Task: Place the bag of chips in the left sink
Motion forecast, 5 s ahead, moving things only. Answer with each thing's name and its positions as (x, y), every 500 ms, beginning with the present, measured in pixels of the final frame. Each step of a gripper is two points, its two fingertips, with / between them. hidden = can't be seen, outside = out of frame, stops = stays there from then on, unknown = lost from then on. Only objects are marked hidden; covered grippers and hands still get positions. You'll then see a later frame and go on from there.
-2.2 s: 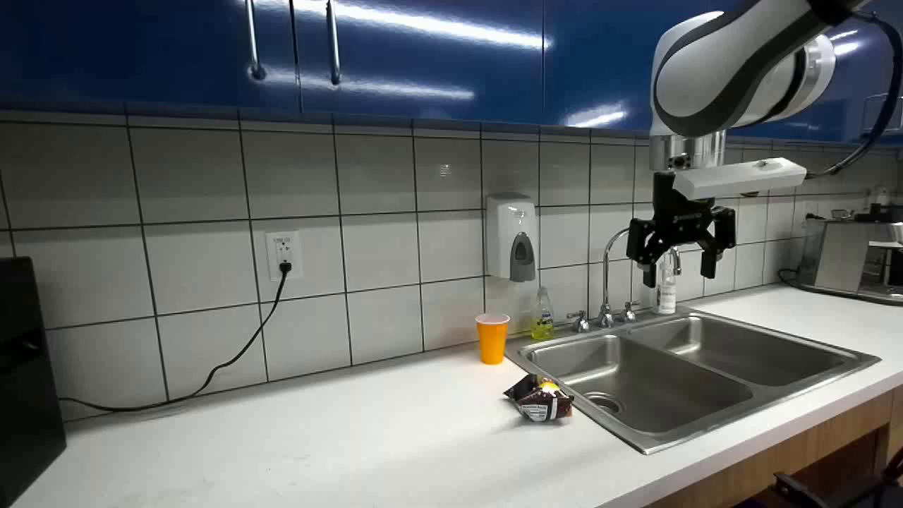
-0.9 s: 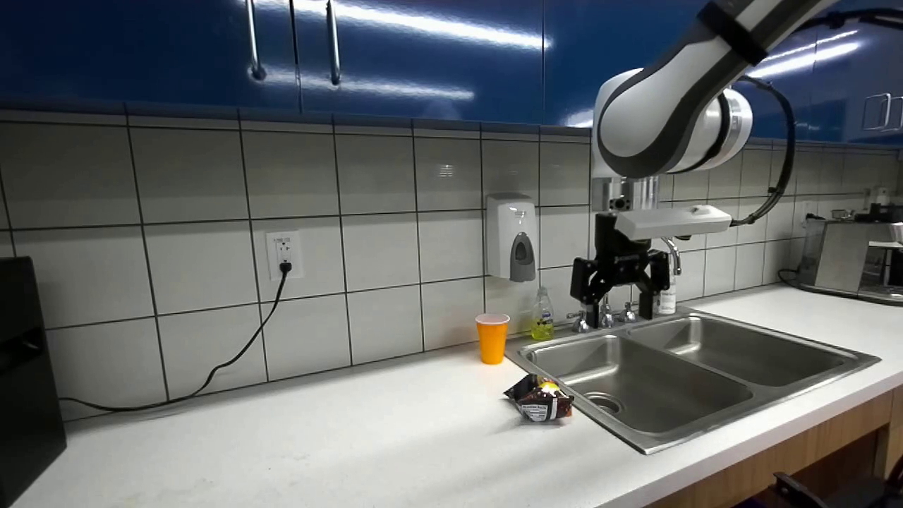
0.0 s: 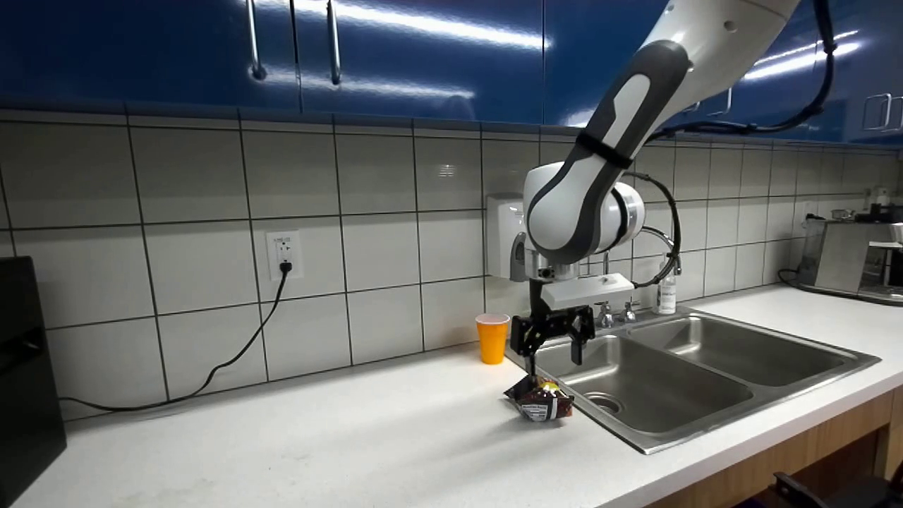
dark bag of chips: (539, 399) (539, 399) (539, 399) (539, 399) (540, 399) (544, 399) (542, 395) (539, 390) (531, 370) (535, 356) (561, 347)
gripper: (574, 362)/(533, 374) (563, 360)/(524, 371) (569, 373)/(530, 384) (565, 380)/(526, 389) (561, 386)/(529, 393) (549, 392)/(538, 395) (541, 388)/(540, 388) (539, 384)/(538, 384) (530, 362)/(529, 362) (527, 348)/(527, 348) (557, 340)/(556, 340)

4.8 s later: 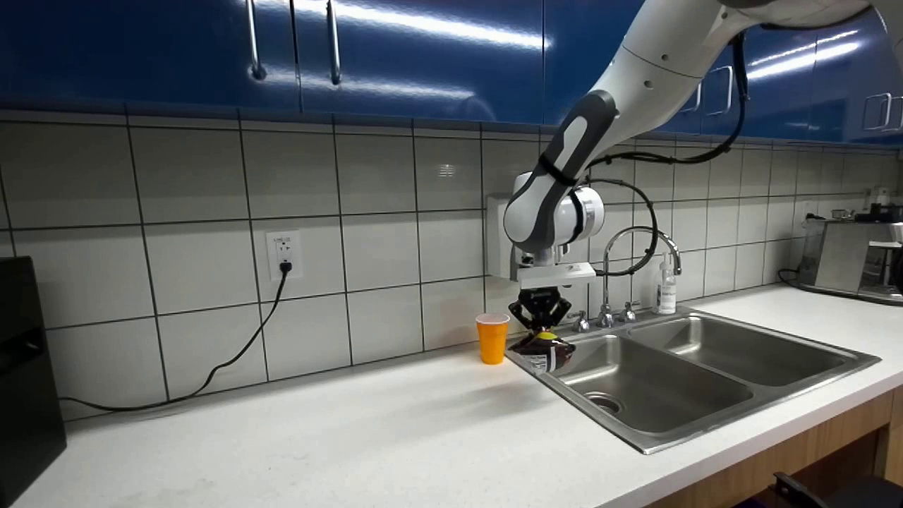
dark bag of chips: (543, 351) (586, 340) (615, 338) (627, 353) (629, 374) (633, 397) (637, 411) stops
gripper: (540, 345)/(540, 345) (583, 334)/(583, 334) (615, 330)/(614, 330) (627, 346)/(626, 346) (629, 369)/(629, 369) (632, 391)/(632, 391) (639, 407)/(638, 407) (638, 409)/(638, 409) (646, 407)/(628, 406) (647, 384)/(610, 385) (643, 365)/(607, 370)

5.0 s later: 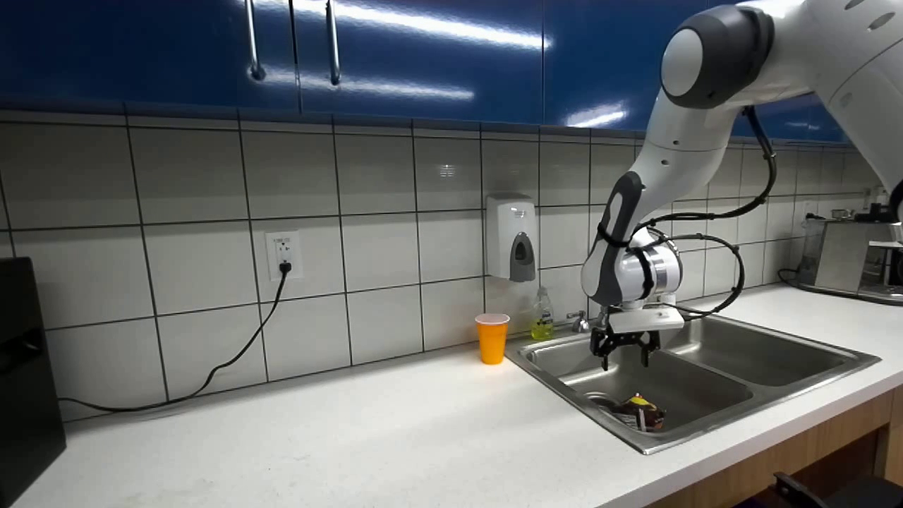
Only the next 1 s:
gripper: (643, 365)/(607, 370) (659, 353)/(622, 361) (681, 345)/(643, 357)

